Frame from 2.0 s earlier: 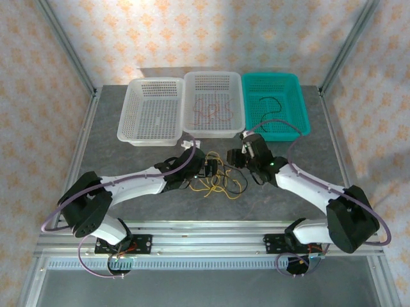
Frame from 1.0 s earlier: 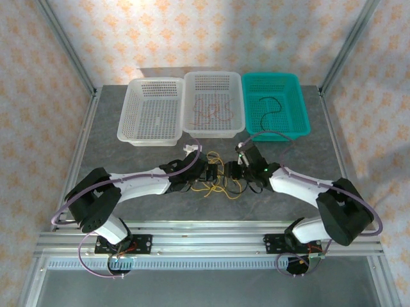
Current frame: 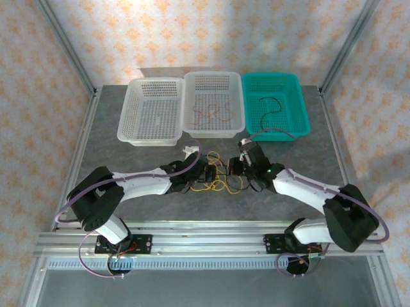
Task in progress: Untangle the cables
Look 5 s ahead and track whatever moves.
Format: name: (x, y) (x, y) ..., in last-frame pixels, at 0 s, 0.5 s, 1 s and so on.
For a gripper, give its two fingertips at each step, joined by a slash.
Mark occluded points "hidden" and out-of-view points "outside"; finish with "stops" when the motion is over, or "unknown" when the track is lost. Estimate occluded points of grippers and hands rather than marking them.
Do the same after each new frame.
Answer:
yellow cable: (228, 183) (233, 168) (236, 155) (239, 151) (241, 157) (254, 147) (261, 140) (243, 142) (230, 139) (229, 141) (227, 141)
black cable: (231, 175) (233, 170) (237, 171) (242, 168) (243, 169) (242, 176) (241, 181) stops
robot's left gripper: (189, 168)/(211, 169) (188, 170)/(210, 172) (186, 170)/(208, 171) (182, 158)/(204, 158) (182, 150)/(203, 150) (186, 151)/(207, 151) (186, 150)/(206, 150) (185, 130)/(203, 132) (196, 128)/(211, 136) (215, 144)/(223, 150) (221, 148)/(221, 148)
robot's right gripper: (231, 163)/(231, 163) (237, 145)/(237, 145) (247, 134)/(247, 134) (249, 129)/(249, 129) (237, 141)/(237, 141) (244, 153)/(244, 153) (252, 136)/(252, 136) (239, 119)/(239, 119) (225, 115)/(225, 115) (224, 121)/(224, 121) (227, 119)/(227, 119)

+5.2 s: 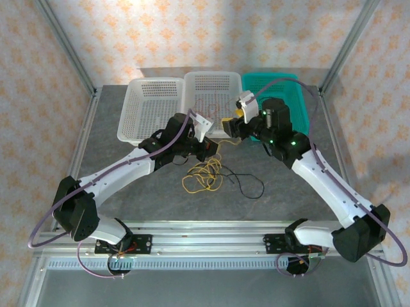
yellow cable: (226, 141) (183, 120) (162, 105) (161, 102) (165, 107) stops
robot's left gripper: (219, 146)/(219, 146) (183, 120)/(183, 120) (161, 112)/(161, 111) (167, 103)/(167, 103) (165, 109)/(171, 105) (150, 117)/(162, 111) (159, 124)/(172, 120) (180, 146)/(195, 145) (204, 166)/(218, 168) (210, 173)/(224, 176) (210, 172)/(224, 175)
robot's right gripper: (224, 120)/(235, 112) (225, 111)/(248, 103) (193, 119)/(214, 112) (182, 117)/(203, 110) (181, 123)/(201, 116) (193, 124)/(214, 119) (209, 136)/(228, 135) (230, 156)/(242, 158) (238, 176)/(247, 178) (239, 184)/(245, 185) (239, 187)/(242, 187)

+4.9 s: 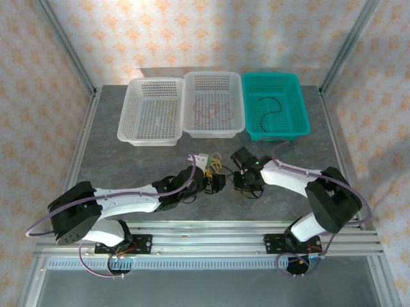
black cable: (241, 181) (236, 165) (232, 148) (234, 130) (249, 102) (253, 98) (257, 91) (259, 80) (268, 72) (272, 74) (268, 93)
yellow cable: (211, 166) (216, 168) stops
robot's left gripper: (210, 172)/(224, 176) (201, 163)/(220, 164) (196, 160)/(219, 163) (193, 163)/(216, 166) (192, 166)/(214, 169) (192, 160)/(215, 164) (194, 141)/(218, 146) (205, 120)/(228, 124) (225, 105)/(247, 108) (232, 105)/(254, 108) (229, 109)/(250, 112)
robot's right gripper: (238, 187)/(243, 187) (242, 177)/(242, 177) (243, 157)/(243, 157) (246, 140)/(246, 140) (262, 115)/(262, 115) (272, 111)/(272, 111) (270, 106)/(270, 106) (269, 92)/(269, 92) (277, 82)/(277, 82) (279, 81)/(279, 81) (275, 98)/(275, 98)

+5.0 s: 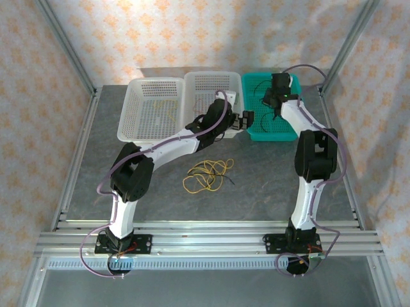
black cable: (268, 93) (269, 110) stops
yellow cable: (218, 169) (218, 169) (218, 169) (218, 169) (218, 169) (218, 169) (218, 169) (219, 167) (222, 157) (228, 142) (227, 131)
robot's left gripper: (229, 109)/(250, 112) (225, 122)/(245, 124) (217, 126)/(239, 129) (191, 145)/(213, 148) (181, 161)/(201, 161) (183, 169)/(204, 170) (184, 169)/(205, 169) (188, 168)/(209, 168) (187, 170)/(208, 170) (183, 171)/(205, 171) (179, 145)/(201, 145)
robot's right gripper: (275, 98)/(275, 98) (269, 108)/(276, 110) (266, 101)/(273, 104) (233, 130)/(240, 131) (223, 154)/(229, 153) (221, 163)/(228, 161) (222, 165)/(228, 164) (223, 163)/(225, 163) (227, 151)/(227, 151) (234, 141)/(234, 141) (235, 131)/(235, 131)

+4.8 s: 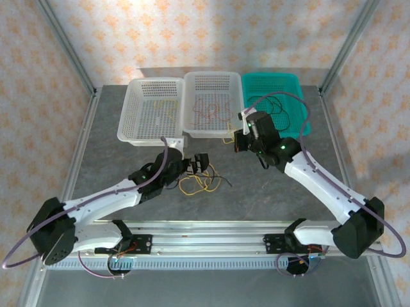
yellow cable: (231, 135) (221, 126) (207, 121) (177, 111) (161, 109) (156, 116) (156, 120) (156, 123) stops
robot's left gripper: (184, 154)/(205, 155) (175, 140)/(195, 138) (163, 134)/(183, 128) (142, 130)/(161, 121) (128, 130)/(145, 118) (127, 131)/(142, 118) (127, 131)/(143, 119) (140, 132)/(158, 123) (166, 147)/(185, 143) (176, 162)/(196, 160) (167, 174)/(186, 168)
robot's right gripper: (237, 134)/(237, 134) (227, 128)/(227, 128) (217, 124)/(217, 124) (183, 113)/(183, 113) (165, 107)/(165, 107) (159, 114)/(159, 114) (156, 114)/(159, 114) (170, 112)/(173, 112) (199, 139)/(201, 139) (207, 160)/(210, 158) (198, 179)/(203, 176)

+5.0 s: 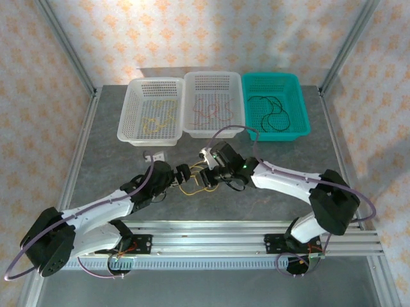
yellow cable: (200, 179) (200, 179) (201, 178) (203, 171) (205, 164) (207, 157) (217, 157) (220, 154) (223, 151) (224, 150) (228, 145)
black cable: (207, 175) (207, 175) (208, 174) (208, 166) (209, 158) (210, 150) (211, 154) stops
robot's left gripper: (167, 174)/(186, 168) (163, 175)/(183, 169) (165, 176)/(185, 171) (168, 176)/(187, 172) (168, 181)/(187, 177) (169, 179)/(188, 175) (171, 168)/(189, 166) (186, 167)/(202, 167) (201, 161)/(214, 162) (209, 154)/(217, 155) (212, 154)/(213, 154)
robot's right gripper: (198, 179)/(203, 176) (197, 183)/(201, 181) (198, 179)/(198, 179) (202, 169)/(202, 169) (206, 159)/(206, 159) (208, 151)/(208, 151) (217, 144)/(217, 144) (225, 138)/(225, 138) (227, 135)/(227, 135) (227, 133)/(227, 133) (233, 128)/(233, 128)

